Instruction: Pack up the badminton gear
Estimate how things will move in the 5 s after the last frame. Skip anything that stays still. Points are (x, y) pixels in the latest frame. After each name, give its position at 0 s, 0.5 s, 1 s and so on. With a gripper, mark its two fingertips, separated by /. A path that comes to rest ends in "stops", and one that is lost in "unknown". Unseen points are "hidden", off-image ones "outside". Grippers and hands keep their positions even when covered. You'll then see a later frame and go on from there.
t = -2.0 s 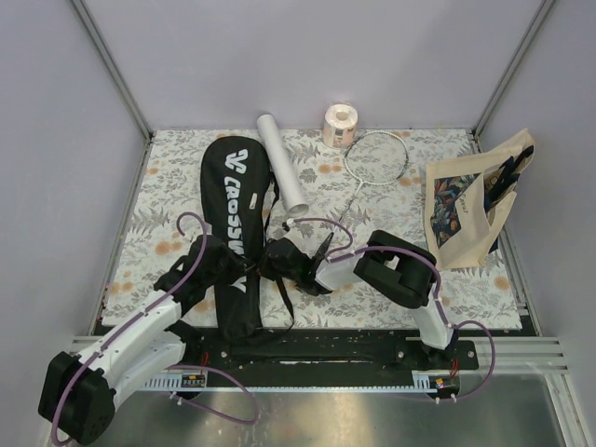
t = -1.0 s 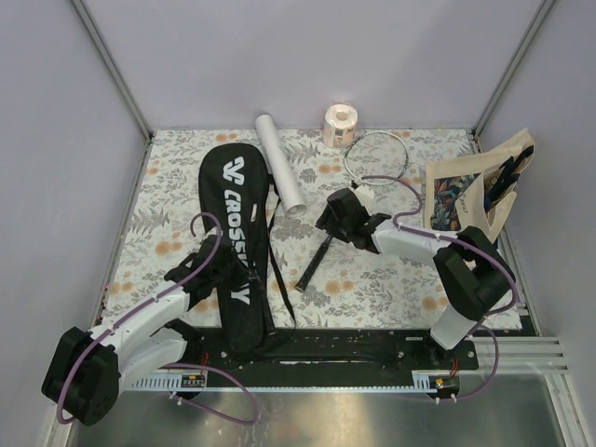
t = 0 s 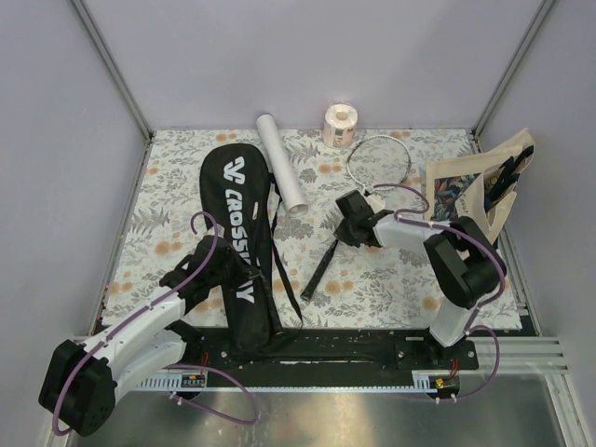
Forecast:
white badminton racket with black grip: (357, 207) (355, 195) (332, 211) (324, 264) (323, 277) (296, 274) (269, 253) (253, 240) stops
robot's right gripper: (339, 237)/(339, 237) (344, 235)/(344, 235) (338, 270)/(338, 270) (351, 310)/(351, 310) (352, 320)/(352, 320) (321, 315)/(321, 315) (278, 286)/(278, 286) (266, 257)/(266, 257) (261, 257)/(261, 257) (261, 264)/(276, 266) (277, 297)/(290, 297)

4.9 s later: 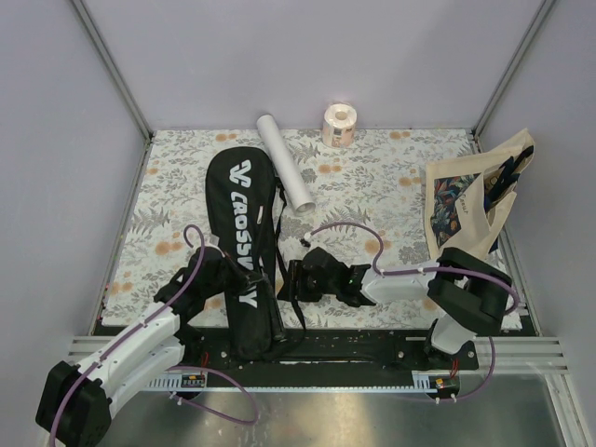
black Crossway racket bag: (245, 243) (243, 241) (243, 239) (243, 239) (246, 237) (263, 227) (278, 216) (275, 229) (269, 235) (265, 233) (261, 233)
white badminton racket with black grip: (253, 244) (249, 242) (250, 242) (250, 242) (252, 240) (267, 230) (281, 219) (278, 230) (271, 234) hidden hidden
robot's left gripper: (262, 277)/(262, 277) (260, 274)/(260, 274) (252, 274)/(260, 266) (223, 250)/(239, 238) (220, 255)/(236, 243) (217, 253)/(233, 240) (205, 217)/(223, 201) (212, 200)/(227, 185) (207, 177)/(220, 165) (207, 180)/(218, 170) (187, 183)/(199, 172)
robot's right gripper: (278, 296)/(290, 296) (260, 302)/(263, 303) (264, 287)/(275, 288) (257, 237)/(275, 241) (255, 240)/(270, 243) (257, 240)/(257, 240) (279, 212)/(279, 212) (272, 239)/(272, 239) (270, 233)/(270, 233) (268, 224)/(268, 224) (271, 228)/(271, 228)

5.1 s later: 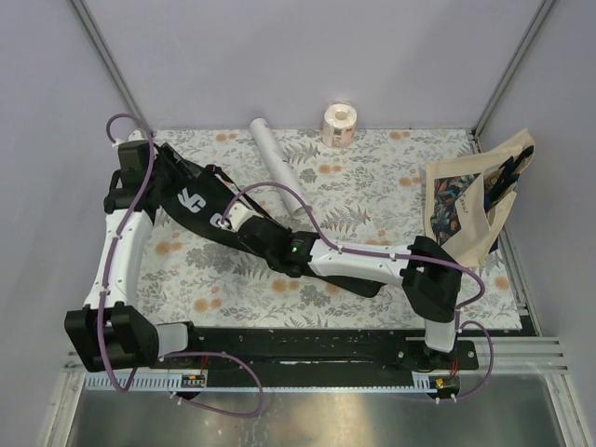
black Crossway racket bag: (261, 233) (257, 232) (259, 237) (264, 241) (264, 243) (258, 247) (260, 246) (260, 244) (258, 242) (256, 239) (251, 239)
robot's left gripper: (184, 182)/(197, 171) (180, 178)/(191, 164) (189, 175)/(189, 175) (186, 177)/(186, 177) (183, 179)/(183, 179) (182, 181)/(182, 181) (176, 182)/(176, 182) (175, 182)/(175, 182) (178, 179)/(178, 179) stops
robot's right gripper: (271, 228)/(271, 228) (271, 230)/(271, 230) (269, 235)/(269, 235) (269, 242)/(281, 229) (333, 260)/(350, 251) (345, 269)/(345, 269) (342, 261)/(342, 261) (345, 264)/(346, 263) (324, 289)/(344, 270) (325, 287)/(344, 264) (325, 285)/(337, 269)

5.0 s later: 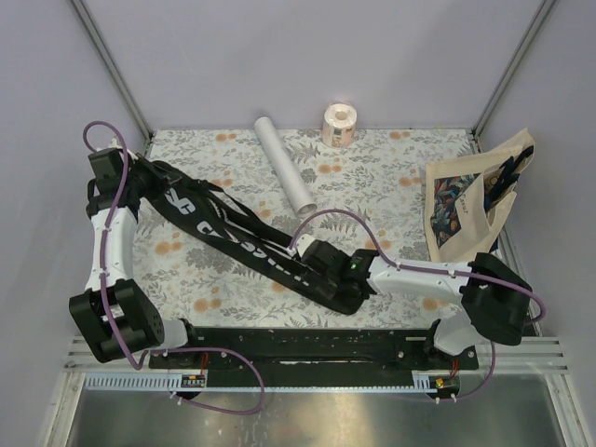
black Crossway racket bag: (251, 239) (240, 245) (233, 247) (231, 249) (236, 252) (239, 256) (246, 258) (255, 258) (261, 258) (258, 257) (249, 253)
white badminton racket with black grip: (251, 236) (241, 239) (234, 241) (233, 243) (236, 246) (238, 249) (244, 255) (252, 258) (257, 261) (254, 260) (248, 257)
second badminton racket with black grip: (250, 238) hidden (229, 245) (231, 246) (234, 249) (237, 252) (242, 258) (250, 261) (255, 264) (251, 264) (245, 261)
robot's left gripper: (178, 176)/(178, 176) (176, 173)/(176, 173) (170, 172)/(170, 172) (168, 178)/(168, 178) (174, 180)/(174, 180) (175, 180)/(175, 180) (173, 189)/(173, 189) (165, 202)/(175, 186) (189, 234)/(209, 219) (244, 276)/(258, 264) (268, 274)/(268, 274)
robot's right gripper: (325, 285)/(336, 269) (318, 287)/(323, 280) (302, 287)/(308, 282) (298, 285)/(308, 278) (294, 257)/(309, 248) (288, 279)/(301, 270) (304, 273)/(304, 273) (312, 276)/(312, 276) (311, 275)/(311, 275) (304, 275)/(304, 275) (301, 265)/(301, 265)

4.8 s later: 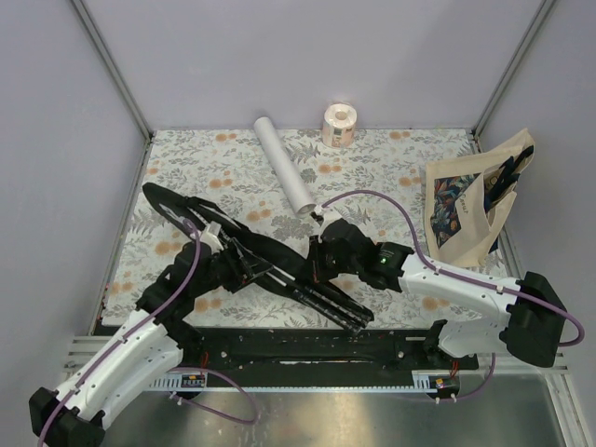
black Crossway racket bag: (256, 257) (242, 257) (242, 261) (242, 255) (242, 252) (245, 250) (244, 252) (244, 255) (242, 252) (235, 242) (230, 233)
white badminton racket with black grip: (252, 260) (245, 260) (249, 263) (245, 261) (242, 260) (245, 258) (245, 258) (242, 258) (241, 253) (239, 239) (237, 226)
second badminton racket with black grip: (249, 264) (243, 263) (248, 266) (243, 264) (239, 263) (240, 262) (240, 262) (239, 261) (238, 256) (235, 243) (232, 231)
robot's left gripper: (260, 275)/(271, 265) (270, 265)/(270, 265) (274, 271)/(274, 271) (272, 267)/(272, 267) (248, 279)/(258, 274) (252, 292)/(268, 282) (258, 270)/(258, 270) (255, 269)/(255, 269) (255, 266)/(255, 266) (246, 266)/(258, 262) (235, 274)/(249, 269)
robot's right gripper: (302, 271)/(302, 271) (305, 263)/(305, 263) (307, 262)/(307, 262) (297, 255)/(297, 255) (298, 266)/(298, 266) (294, 270)/(294, 270) (287, 271)/(299, 266) (288, 284)/(304, 272) (289, 299)/(296, 293) (264, 298)/(269, 296) (252, 266)/(257, 268)

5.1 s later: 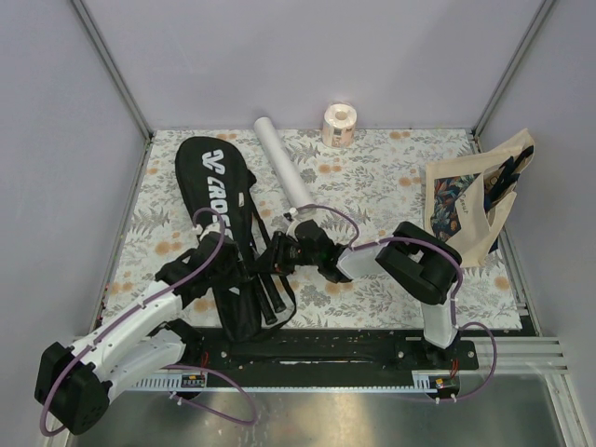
robot's left gripper: (239, 279)/(252, 274) (236, 291)/(251, 285) (241, 291)/(242, 291) (242, 287)/(242, 287) stops
robot's right gripper: (252, 267)/(256, 269) (250, 264)/(254, 266) (253, 267)/(259, 269) (261, 267)/(276, 266) (271, 277)/(289, 272) (261, 288)/(274, 283) (257, 290)/(269, 286) (259, 288)/(270, 283) (259, 303)/(270, 298) (254, 299)/(261, 296) (245, 293)/(252, 292)

